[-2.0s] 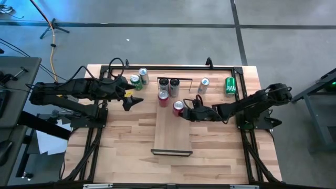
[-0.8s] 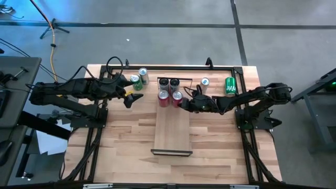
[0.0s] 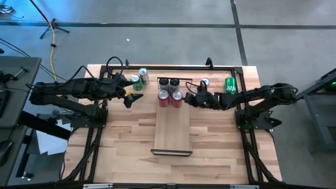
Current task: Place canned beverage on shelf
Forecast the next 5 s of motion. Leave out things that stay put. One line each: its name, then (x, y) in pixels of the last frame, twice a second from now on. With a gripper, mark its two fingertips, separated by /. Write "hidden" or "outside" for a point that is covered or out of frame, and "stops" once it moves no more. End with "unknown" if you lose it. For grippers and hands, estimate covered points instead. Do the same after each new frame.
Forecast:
robot's left gripper: (134, 83)/(142, 93) (134, 83)/(142, 93) (134, 83)/(142, 93) (143, 91)/(150, 101) (133, 82)/(135, 91) (132, 82)/(134, 91) (138, 84)/(140, 94) (138, 77)/(144, 82) (135, 61)/(146, 65) (139, 68)/(150, 71) (139, 71)/(149, 75)
robot's right gripper: (183, 99)/(183, 99) (179, 101)/(179, 101) (185, 100)/(185, 100) (193, 94)/(193, 94) (189, 101)/(189, 101) stops

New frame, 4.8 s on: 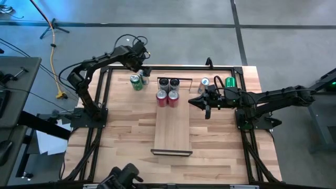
slim silver can: (144, 76) (144, 76) (145, 68) (145, 55) (147, 55) (156, 89) (163, 109) hidden hidden hidden hidden
robot's left gripper: (138, 71)/(148, 75) (140, 71)/(148, 75) (142, 72)/(146, 74) (141, 49)/(146, 51) (137, 45)/(141, 48) (148, 89)/(148, 94) (154, 100)/(155, 106) (163, 115)/(164, 122) (165, 122)/(164, 129) (168, 122)/(168, 130) (169, 125)/(168, 132)
robot's right gripper: (188, 101)/(188, 101) (188, 101)/(188, 101) (188, 101)/(188, 101) (188, 101)/(188, 101) (188, 101)/(188, 101) (189, 99)/(189, 99) (190, 94)/(190, 94) stops

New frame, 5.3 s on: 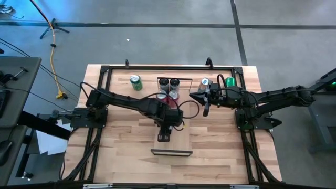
robot's left gripper: (169, 125)/(169, 132) (169, 126)/(169, 135) (168, 125)/(168, 138) (163, 105)/(163, 120) (159, 100)/(158, 116) (158, 113)/(157, 125) (157, 119)/(155, 127) (149, 114)/(149, 114) stops
robot's right gripper: (190, 94)/(190, 94) (190, 95)/(190, 95) (190, 95)/(190, 95) (190, 95)/(190, 95) (190, 95)/(190, 95) (190, 95)/(190, 95) (189, 104)/(189, 104) (175, 137)/(175, 137) (172, 140)/(172, 140) stops

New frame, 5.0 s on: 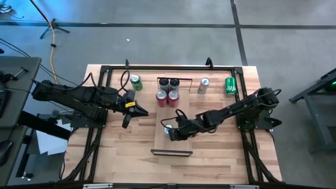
slim silver can: (169, 131) (167, 128) (164, 123) (162, 118) (161, 115) (161, 111) stops
robot's left gripper: (148, 113)/(148, 114) (143, 103)/(143, 103) (135, 91)/(135, 91) (134, 97)/(134, 97) (139, 108)/(139, 108) (142, 112)/(142, 112) (148, 110)/(148, 110) (155, 113)/(155, 113) (155, 114)/(155, 114) stops
robot's right gripper: (171, 139)/(171, 139) (169, 133)/(169, 133) (164, 126)/(164, 126) (160, 122)/(160, 122) (161, 120)/(161, 120) (161, 115)/(161, 115) (165, 115)/(165, 115) (168, 113)/(168, 113) (169, 113)/(169, 113) (172, 111)/(172, 111) (172, 111)/(172, 111)

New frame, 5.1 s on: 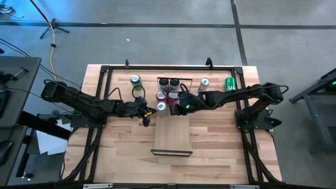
robot's left gripper: (156, 111)/(156, 111) (156, 109)/(156, 109) (156, 110)/(156, 110) (156, 113)/(156, 113) (154, 113)/(154, 113) (159, 113)/(159, 113) (156, 115)/(156, 115) (144, 97)/(144, 97) (133, 90)/(133, 90) (131, 94)/(131, 94) (131, 90)/(131, 90)
robot's right gripper: (171, 112)/(171, 112) (167, 111)/(167, 111) (165, 110)/(165, 110) (166, 110)/(166, 110) (172, 111)/(172, 111) (176, 106)/(176, 106) (179, 107)/(179, 107) (181, 114)/(181, 114) (171, 113)/(171, 113) (172, 113)/(172, 113) (207, 98)/(207, 98)

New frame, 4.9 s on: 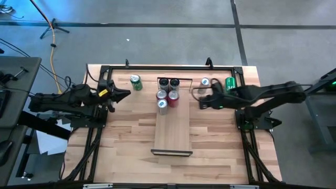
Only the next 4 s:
robot's left gripper: (131, 92)/(131, 92) (130, 84)/(130, 84) (126, 79)/(126, 79) (128, 82)/(128, 82) (127, 81)/(127, 81) (127, 81)/(127, 81) (127, 80)/(127, 80) stops
robot's right gripper: (201, 100)/(201, 100) (221, 91)/(221, 91) (216, 86)/(216, 86) (210, 95)/(210, 95) (211, 95)/(211, 95) (211, 95)/(211, 95) (211, 95)/(211, 95) (211, 93)/(213, 84) (212, 82)/(218, 75)

